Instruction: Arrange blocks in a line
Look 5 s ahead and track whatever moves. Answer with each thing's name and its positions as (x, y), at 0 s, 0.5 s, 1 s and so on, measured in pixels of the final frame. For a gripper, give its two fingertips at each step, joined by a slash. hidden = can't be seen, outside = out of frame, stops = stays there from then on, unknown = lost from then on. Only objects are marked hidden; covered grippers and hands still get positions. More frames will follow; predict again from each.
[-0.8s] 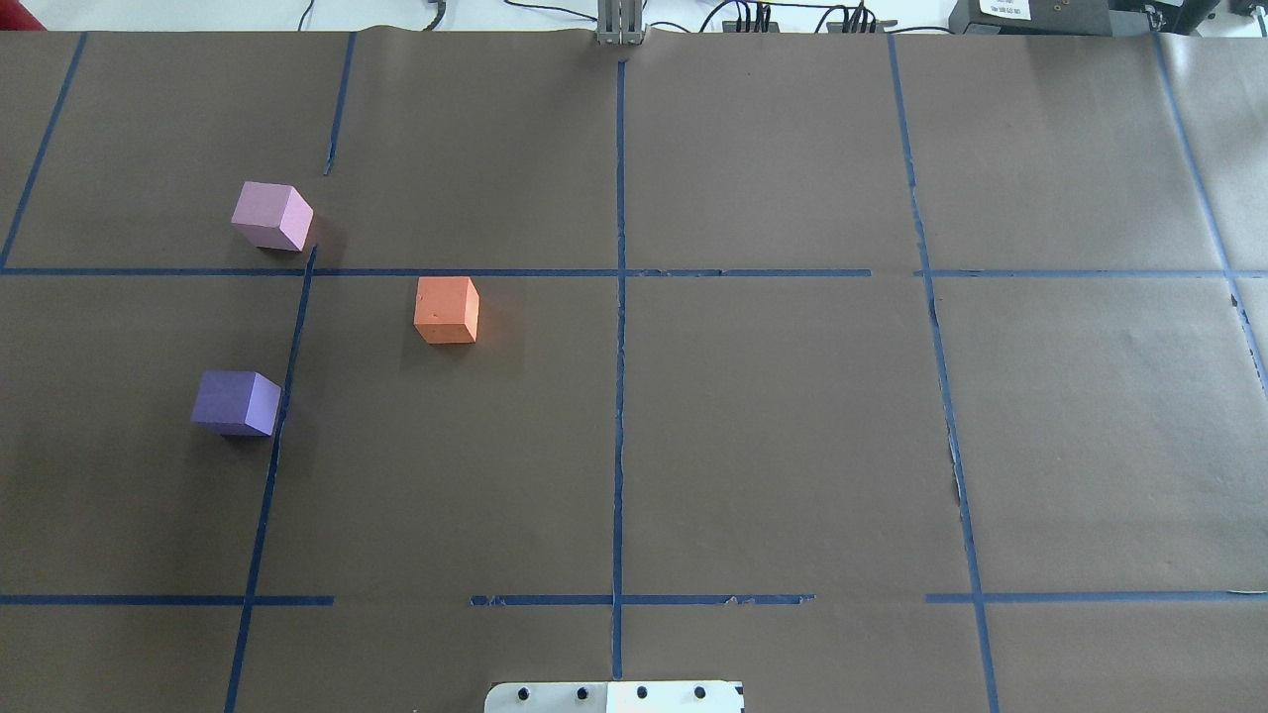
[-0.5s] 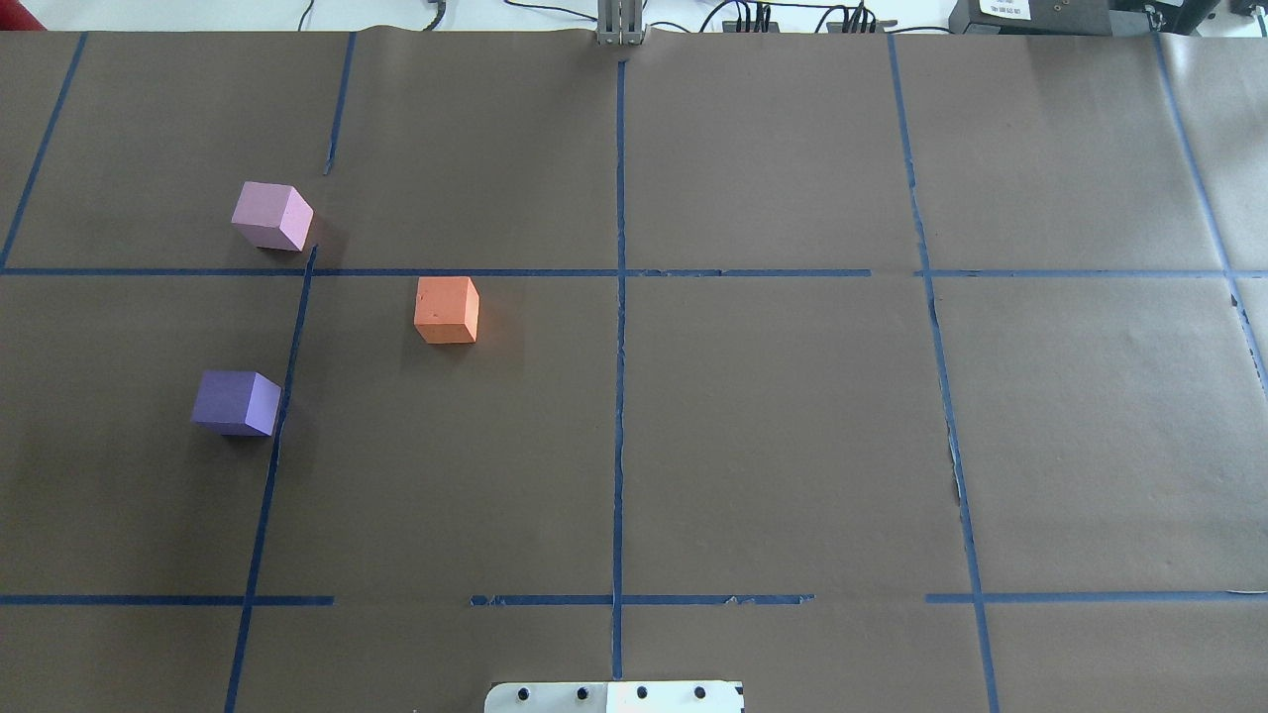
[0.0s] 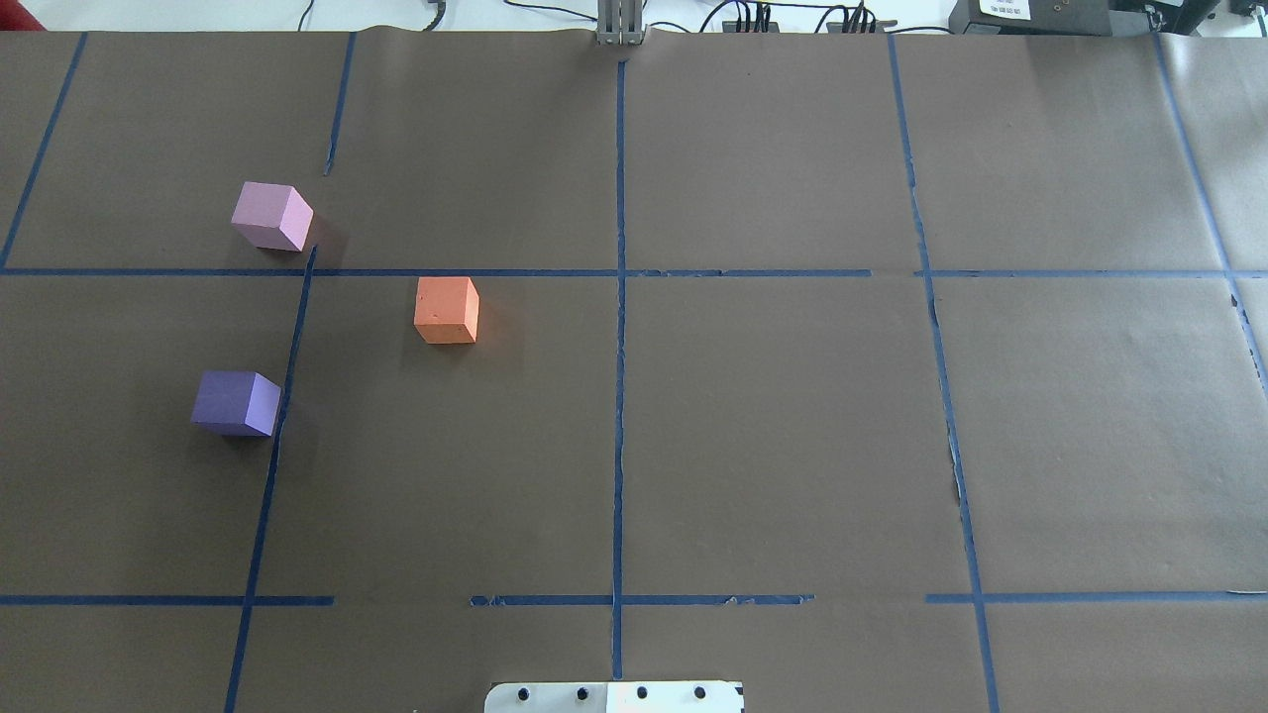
orange block: (446, 309) (446, 309) (446, 309) (446, 309) (446, 309) (385, 294) (310, 282) (231, 287) (239, 294) (247, 303) (252, 307)
robot's left gripper: outside (127, 201)/(199, 210) (345, 255)/(421, 253) (412, 286)/(483, 280) (420, 314)/(485, 310) (422, 318)/(466, 315) (285, 289)/(332, 289) (220, 295)/(266, 298) (229, 304)/(273, 307) (238, 310)/(282, 313) (213, 295)/(281, 297)

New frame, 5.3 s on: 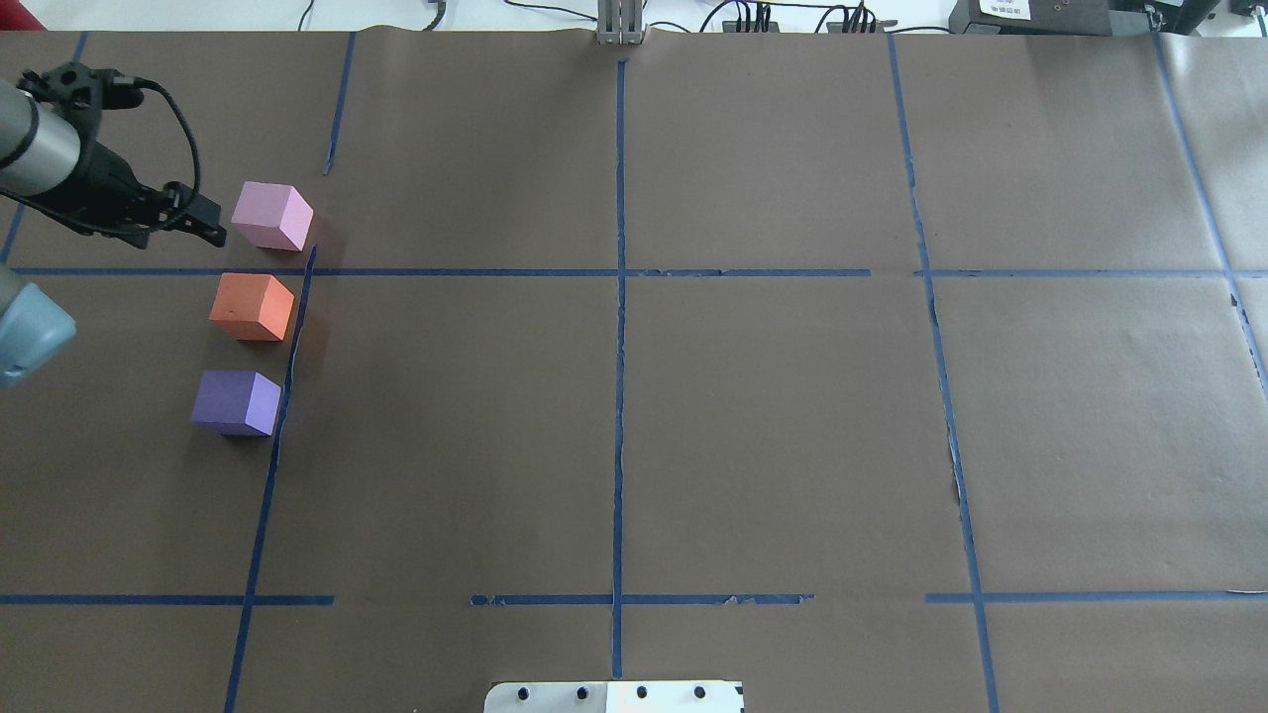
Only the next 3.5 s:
robot's left gripper: (149, 244)/(221, 244) outside/(0, 210) outside outside outside stops

